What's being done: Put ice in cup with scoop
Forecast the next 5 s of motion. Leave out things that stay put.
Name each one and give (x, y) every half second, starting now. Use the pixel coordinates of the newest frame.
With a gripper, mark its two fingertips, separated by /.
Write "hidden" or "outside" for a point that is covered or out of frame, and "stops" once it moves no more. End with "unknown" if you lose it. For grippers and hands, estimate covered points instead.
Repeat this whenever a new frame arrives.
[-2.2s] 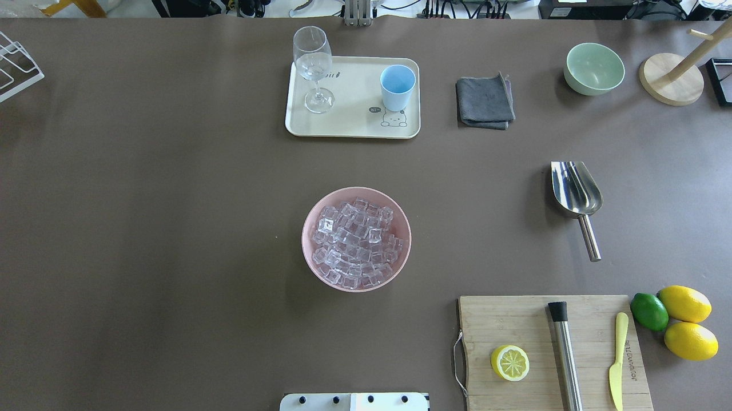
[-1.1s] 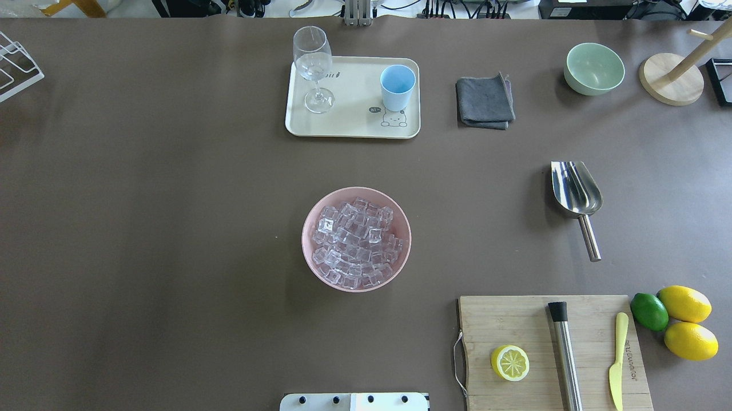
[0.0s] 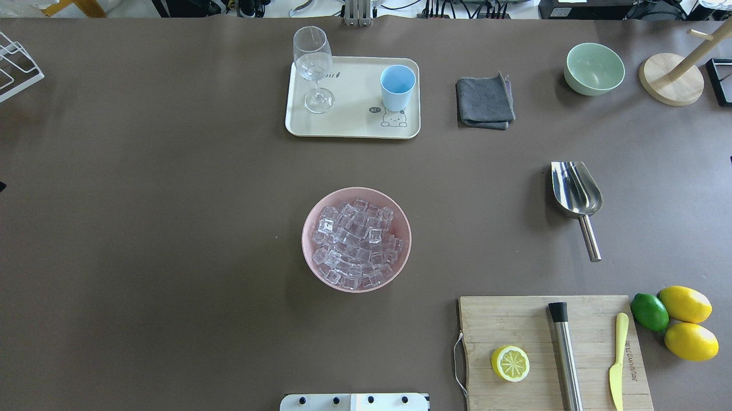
metal scoop: (579, 201) (579, 201) (579, 201) (579, 201) (579, 201) (579, 201) (579, 200) (579, 182) (579, 165) (549, 145) (527, 143)
robot's left gripper: outside/(9, 190) (102, 185)/(118, 213) (179, 224)/(180, 260) (217, 242)/(213, 282) (254, 244)/(246, 287) (277, 239)/(269, 280) (292, 238)/(285, 279) (303, 235)/(296, 275) (311, 230)/(305, 269) stops
robot's right gripper: (730, 164)/outside (640, 183)/(683, 191) (585, 230)/(626, 231) (577, 246)/(619, 241) (571, 244)/(611, 237) (571, 243)/(601, 239) (575, 243)/(593, 241) (581, 243)/(590, 242) (591, 212)/(600, 209) (562, 192)/(571, 188) (551, 190)/(559, 185)

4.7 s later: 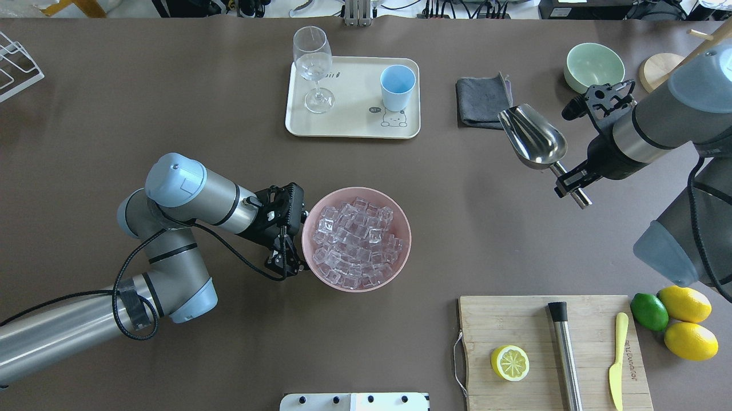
metal scoop: (540, 146) (518, 141) (509, 157) (501, 179) (463, 185) (447, 189) (442, 199) (433, 208) (425, 214) stops
robot's right gripper: (557, 193)/(565, 189) (547, 185)/(554, 179) (555, 182)/(558, 172) (559, 194)/(559, 182) (519, 186)/(518, 174) (508, 185)/(506, 174) (505, 207)/(502, 196) (495, 206)/(493, 195) (482, 216)/(481, 205) stops

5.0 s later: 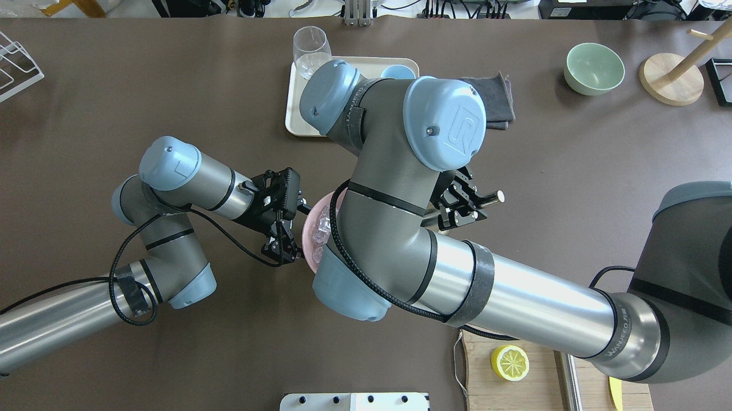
metal scoop: (423, 219) (411, 221) (398, 223) (386, 225) (383, 222) (381, 220) (379, 220) (379, 220) (384, 220) (385, 218) (383, 213)
pink bowl of ice: (356, 237) (355, 236) (354, 234) (353, 232) (353, 226) (352, 221) (348, 218) stops
few clear ice cubes: hidden hidden hidden hidden hidden (336, 219) (337, 215) (337, 212) (343, 210) (343, 205) (342, 196)
robot's right gripper: (481, 218)/(481, 207) (468, 225)/(468, 214) (456, 230)/(455, 219) (443, 229)/(443, 219) (434, 232)/(436, 221) (433, 233)/(435, 222) (425, 231)/(428, 221) (424, 232)/(427, 222) (433, 235)/(437, 225) (431, 233)/(434, 223) (424, 231)/(429, 221)

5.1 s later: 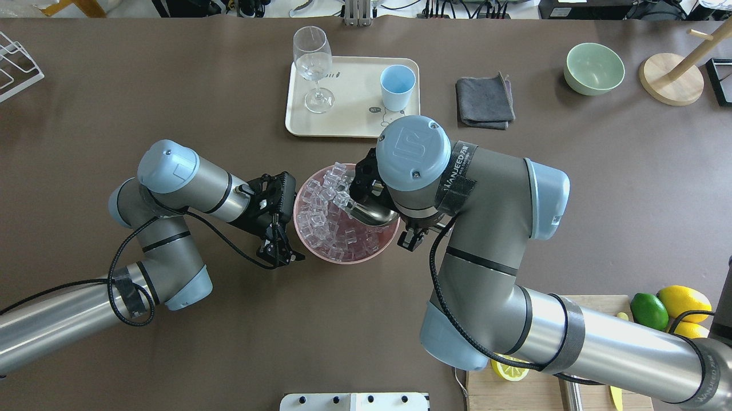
metal scoop: (382, 211) (378, 204) (372, 199) (366, 189) (371, 180) (389, 162) (433, 151) (462, 138) (455, 116) (448, 95) (442, 96)
few clear ice cubes: (342, 194) (340, 185) (337, 179) (333, 171) (350, 169) (384, 165) (426, 153) (454, 139) (444, 116) (434, 94) hidden
robot's left gripper: (305, 220)/(300, 258) (305, 220)/(300, 258) (305, 220)/(300, 258) (305, 220)/(300, 258) (303, 217)/(298, 255) (292, 207)/(288, 245) (252, 189)/(251, 229) (178, 164)/(184, 204) (88, 142)/(109, 176) outside/(29, 163) outside
robot's right gripper: (422, 231)/(427, 221) (416, 228)/(421, 219) (410, 227)/(415, 218) (404, 225)/(410, 216) (407, 226)/(413, 217) (421, 211)/(428, 203) (457, 205)/(464, 198) (495, 179)/(503, 174) (486, 146)/(495, 142) (466, 130)/(475, 126) (462, 128)/(471, 123)

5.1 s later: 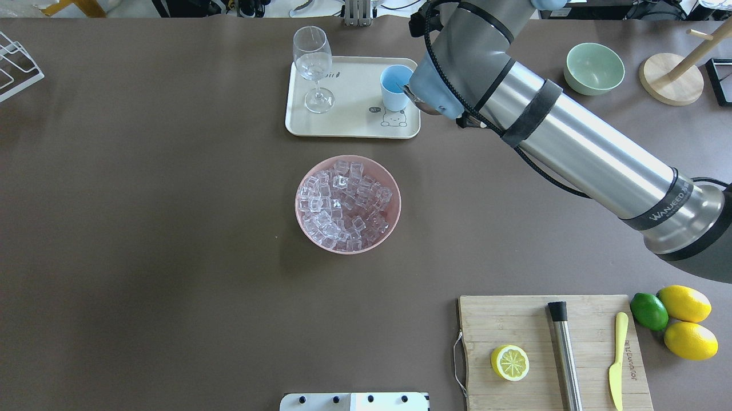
metal scoop: (440, 97) (434, 94) (431, 81) (445, 71) (491, 65) (553, 95) (591, 125) (602, 144) (600, 158) (596, 173) (591, 194)
few clear ice cubes: hidden (407, 91) (399, 74) (396, 85) stops
robot's right gripper: (461, 127)/(470, 122) (454, 121)/(463, 116) (456, 101)/(465, 96) (462, 95)/(471, 90) (515, 90)/(524, 85) (581, 141)/(591, 137) (613, 169)/(624, 166) (623, 183)/(634, 181) (613, 187)/(624, 187) (597, 211)/(607, 211) (593, 235)/(604, 235)

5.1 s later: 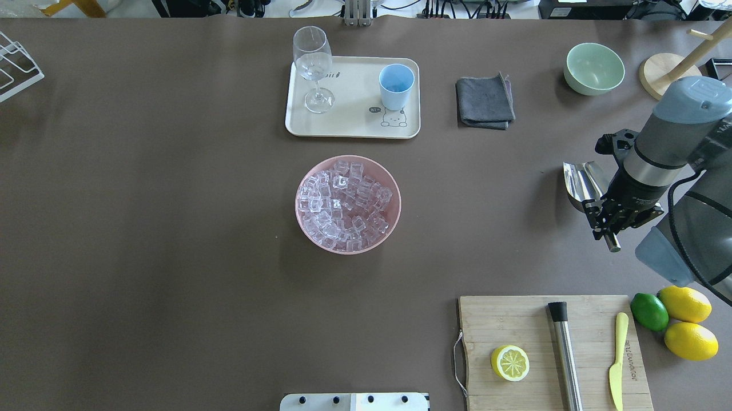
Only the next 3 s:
robot's right gripper: (595, 237)/(605, 237) (590, 238)/(614, 238) (582, 234)/(619, 233) (601, 187)/(648, 187) (712, 131)/outside outside outside

